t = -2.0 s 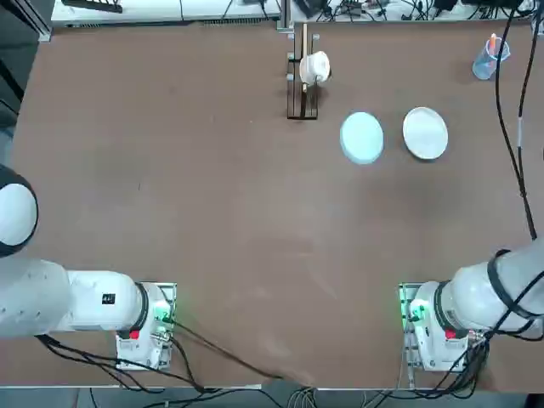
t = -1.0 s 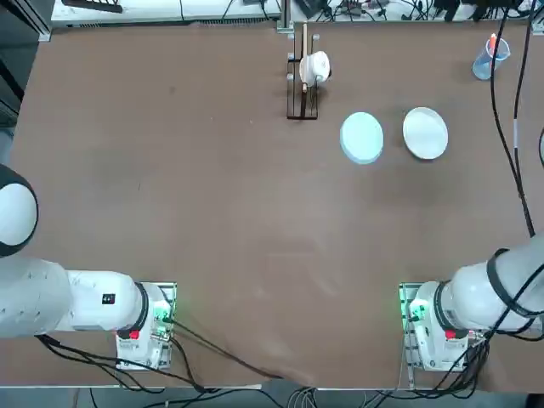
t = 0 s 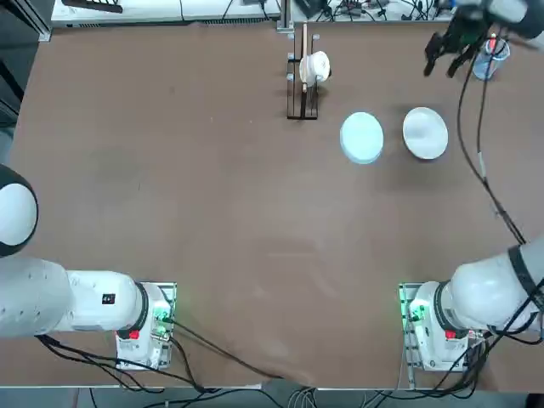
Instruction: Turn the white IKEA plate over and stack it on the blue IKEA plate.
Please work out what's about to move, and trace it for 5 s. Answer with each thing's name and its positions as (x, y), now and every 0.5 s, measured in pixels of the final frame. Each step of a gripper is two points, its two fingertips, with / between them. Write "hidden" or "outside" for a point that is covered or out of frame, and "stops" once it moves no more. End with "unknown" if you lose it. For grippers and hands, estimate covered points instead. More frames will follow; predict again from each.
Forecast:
white plate: (425, 133) (425, 133) (425, 133) (425, 133) (425, 133) (425, 133) (425, 133) (427, 133) (428, 133) (435, 115) (415, 96)
right gripper: (426, 75)/(450, 76) (412, 111)/(433, 112) (404, 129)/(425, 130) (401, 134)/(421, 135) (400, 136)/(417, 136) (397, 141)/(411, 142) (400, 138)/(407, 139) (402, 139)/(406, 139) (406, 133)/(411, 133) (416, 110)/(421, 111) (402, 85)/(406, 87)

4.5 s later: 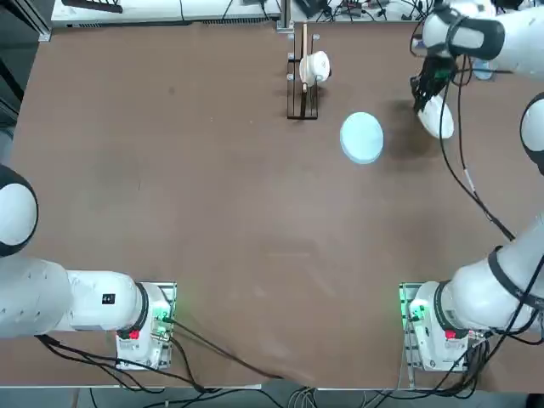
white plate: (435, 115) (415, 96) (396, 78) (377, 63) (364, 66) (358, 81) (353, 89) (347, 93) (342, 97) (343, 104) (344, 111)
right gripper: (416, 110)/(421, 111) (402, 85)/(406, 87) (387, 60)/(391, 63) (374, 41)/(378, 45) (368, 45)/(371, 50) (366, 66)/(368, 70) (363, 78)/(365, 83) (358, 86)/(360, 90) (354, 93)/(354, 97) (355, 100)/(356, 104) (356, 108)/(357, 112)

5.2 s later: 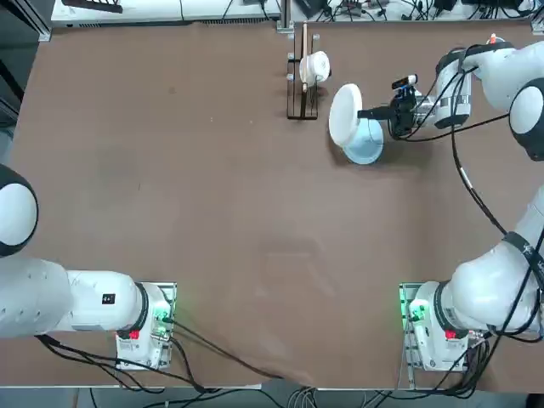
white plate: (345, 115) (351, 119) (353, 122) (353, 123) (352, 125) (354, 126) (358, 122) (358, 129) stops
right gripper: (357, 112)/(358, 116) (363, 117)/(364, 120) (365, 120)/(366, 123) (365, 122)/(366, 125) (365, 123)/(366, 127) (368, 123)/(369, 127) (377, 117)/(378, 122) (388, 116)/(393, 121) (410, 99)/(417, 107) (418, 92)/(427, 99) (411, 94)/(423, 98)

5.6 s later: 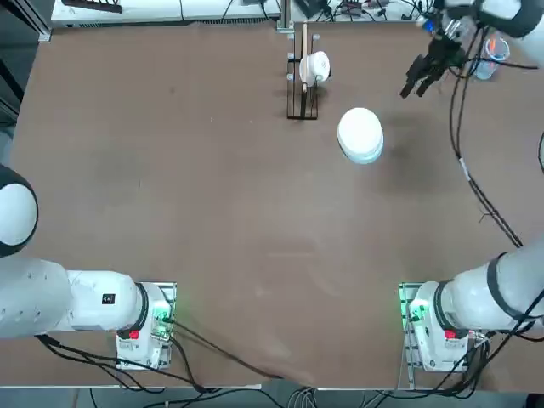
right gripper: (402, 97)/(419, 96) (392, 107)/(410, 107) (382, 117)/(401, 117) (372, 127)/(392, 127) (375, 129)/(395, 129) (378, 131)/(397, 131) (380, 123)/(400, 123) (382, 105)/(403, 105) (399, 65)/(421, 65) (428, 34)/(454, 35) (443, 20)/(470, 20)

